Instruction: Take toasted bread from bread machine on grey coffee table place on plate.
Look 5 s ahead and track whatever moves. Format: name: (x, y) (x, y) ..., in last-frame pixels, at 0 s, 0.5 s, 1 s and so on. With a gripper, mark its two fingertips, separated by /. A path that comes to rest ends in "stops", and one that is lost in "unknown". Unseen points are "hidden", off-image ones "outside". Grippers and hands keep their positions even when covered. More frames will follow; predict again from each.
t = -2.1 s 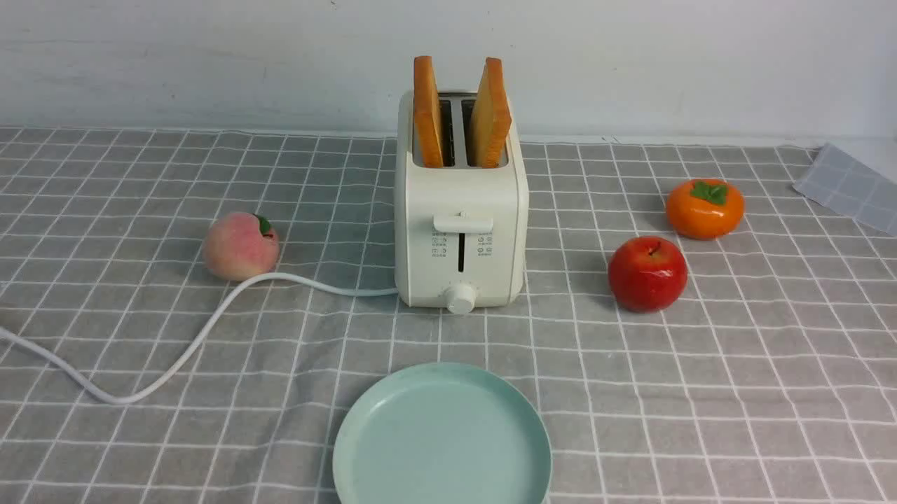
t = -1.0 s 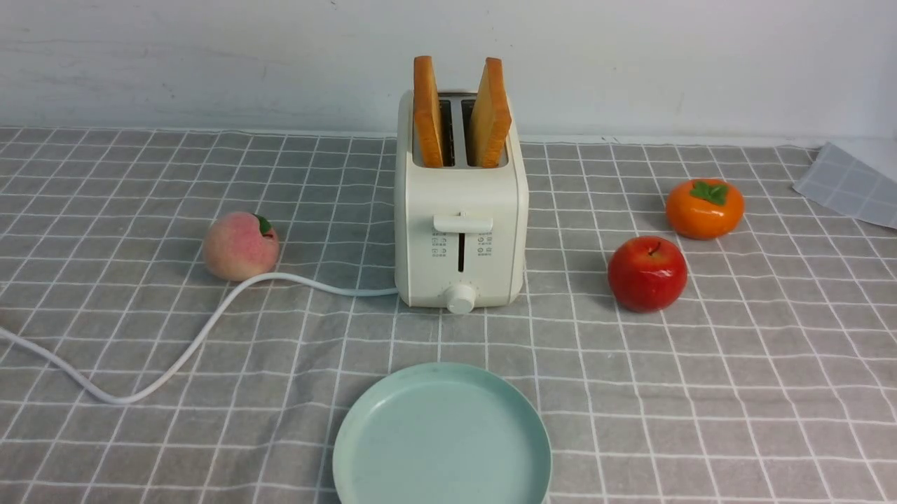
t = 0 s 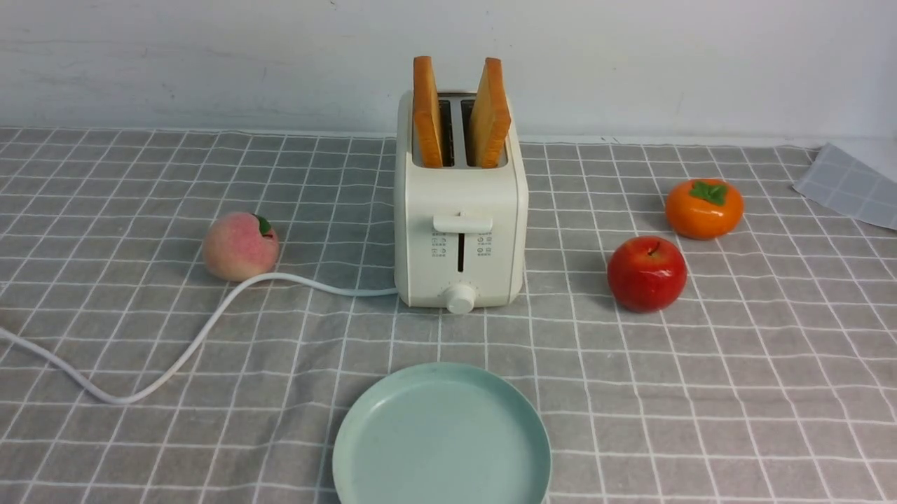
toasted bread slice: (489, 123) (489, 123) (489, 123) (516, 178) (543, 232) (540, 307) (441, 436) (451, 445) (448, 452) stops
robot's left gripper: outside outside outside outside outside outside outside (83, 486)/(83, 486) (127, 263)/(127, 263) (313, 150)/(313, 150) (388, 93)/(417, 83)
robot's right gripper: outside (818, 183)/(826, 186) (530, 107)/(567, 113) (473, 123)/(506, 126) (600, 1)/(611, 1) (559, 327)/(566, 325) (466, 412)/(473, 412) (479, 415)/(509, 411) (619, 241)/(655, 227) outside outside

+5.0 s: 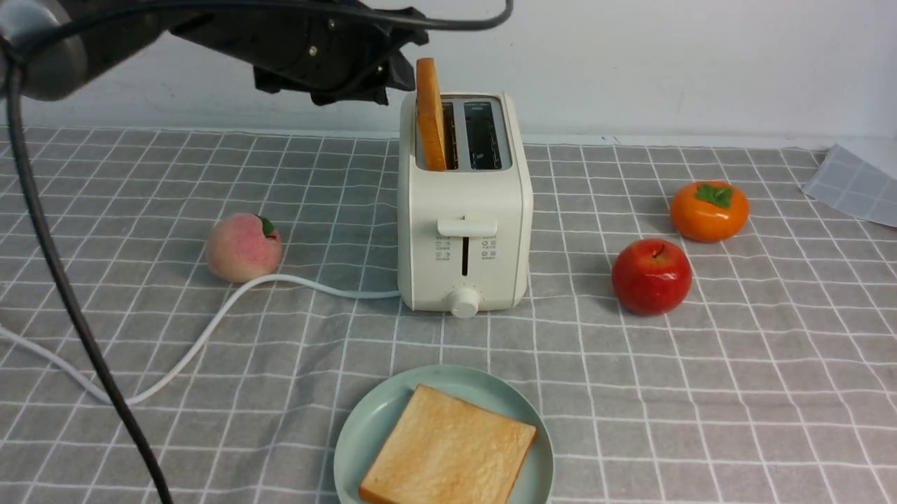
toasted bread slice: (448, 452) (448, 452) (448, 452) (448, 452) (461, 452) (481, 452) stops
toasted bread slice: (429, 123) (429, 107) (430, 92) (435, 320) (451, 394) (444, 413) (426, 427) stops
light green plate: (443, 448) (443, 448) (443, 448) (443, 448) (456, 446) (475, 442) stops
robot's left gripper: (388, 93)/(417, 83) (417, 137)/(440, 131) (382, 8)/(393, 7) (402, 314)/(412, 312) (409, 372)/(418, 367) (367, 425)/(396, 417) (261, 380)/(284, 379) (137, 327)/(137, 327) (42, 449)/(42, 449) (44, 460)/(44, 460) (29, 462)/(29, 462)

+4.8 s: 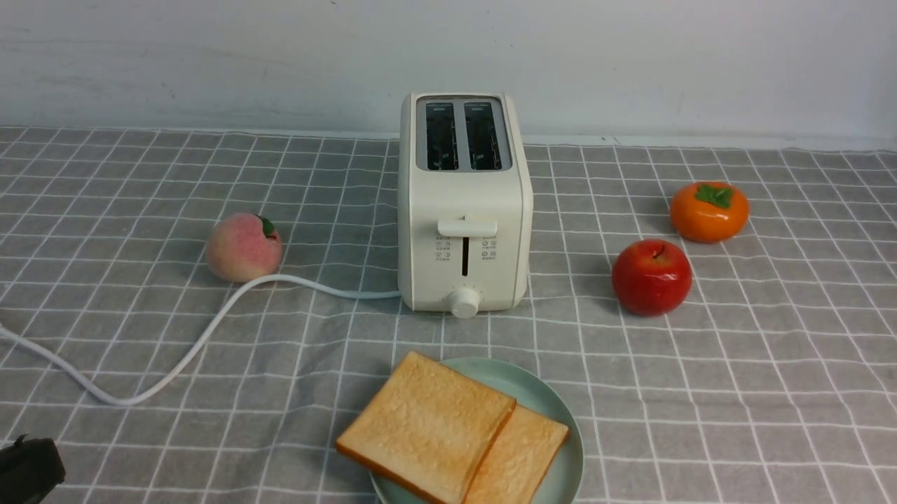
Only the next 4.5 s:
robot's left gripper: (45, 461)/(45, 461) outside outside outside outside stops

